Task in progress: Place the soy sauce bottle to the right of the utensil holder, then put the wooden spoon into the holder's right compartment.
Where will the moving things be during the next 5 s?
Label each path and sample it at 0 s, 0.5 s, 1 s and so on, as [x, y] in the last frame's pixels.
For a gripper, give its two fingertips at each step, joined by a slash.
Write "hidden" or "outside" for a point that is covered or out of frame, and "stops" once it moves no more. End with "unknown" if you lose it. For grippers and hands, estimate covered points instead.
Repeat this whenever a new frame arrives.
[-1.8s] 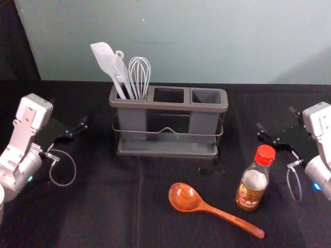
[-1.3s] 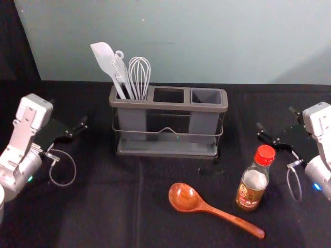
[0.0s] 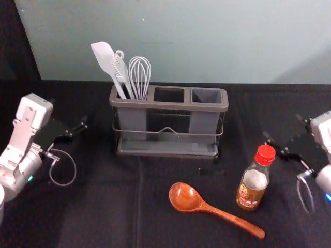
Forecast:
soy sauce bottle with red cap: [254, 180] [254, 180] [254, 180] [254, 180] [254, 180] [255, 180] [255, 180] [252, 160] [249, 139] [249, 135] [249, 136]
robot's right gripper: [266, 136]/[296, 119] [286, 155]/[318, 135] [287, 180]/[314, 155] [267, 180]/[292, 152] [247, 162]/[271, 138] [242, 160]/[259, 141] [247, 157]/[256, 148] [243, 130]/[253, 120] [239, 109]/[248, 99] stops

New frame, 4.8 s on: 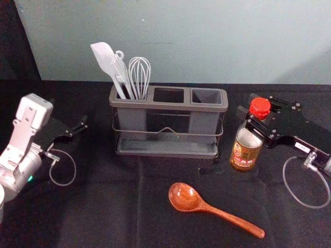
soy sauce bottle with red cap: [249, 136] [249, 136] [251, 134] [253, 126] [249, 120] [244, 121] [239, 123] stops
robot's right gripper: [240, 112]/[249, 101] [240, 112]/[249, 101] [241, 112]/[250, 101] [246, 99]/[256, 91] [241, 92]/[250, 86] [236, 91]/[245, 86] [232, 94]/[244, 87] [233, 94]/[256, 80] [234, 114]/[257, 95] [222, 151]/[243, 126] [199, 185]/[215, 156]

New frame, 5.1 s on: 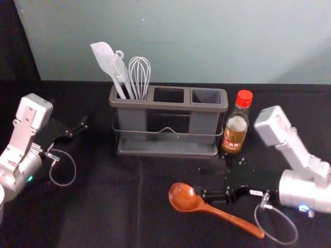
wooden spoon: [212, 209] [212, 209] [212, 209] [212, 210] [210, 210] [210, 210] [210, 210] [210, 210] [210, 210] [210, 209] [212, 192]
robot's right gripper: [196, 191]/[212, 162] [196, 204]/[207, 172] [185, 205]/[195, 174] [176, 208]/[187, 177] [175, 208]/[186, 177] [177, 207]/[189, 175] [172, 215]/[183, 183] [171, 218]/[182, 186] [173, 218]/[183, 186] [172, 216]/[181, 185] [174, 203]/[183, 176]

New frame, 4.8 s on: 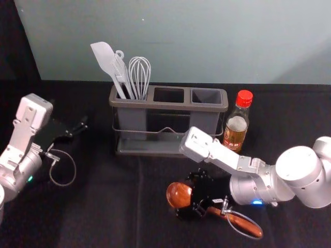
wooden spoon: [210, 208] [215, 167] [225, 122] [235, 95] [230, 75] [221, 55] [213, 45] [207, 47] [206, 63] [206, 75] [206, 82]
robot's right gripper: [173, 212]/[181, 185] [178, 163]/[191, 137] [196, 107]/[218, 82] [213, 77]/[241, 53] [211, 54]/[239, 32] [199, 34]/[226, 14] [189, 20]/outside [185, 26]/[210, 7] [184, 46]/[208, 29] [185, 51]/[212, 36] [186, 59]/[212, 44]

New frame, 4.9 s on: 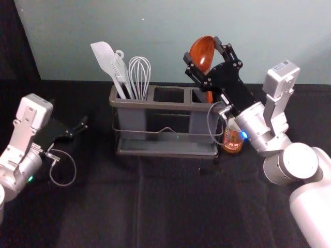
wooden spoon: [206, 80] [206, 88] [203, 93] [200, 97] stops
robot's right gripper: [186, 57]/[212, 42] [186, 65]/[212, 51] [188, 64]/[219, 47] [198, 67]/[230, 49] [217, 94]/[249, 72] [263, 90]/[300, 74] [275, 100]/[310, 88] [261, 110]/[291, 96] stops

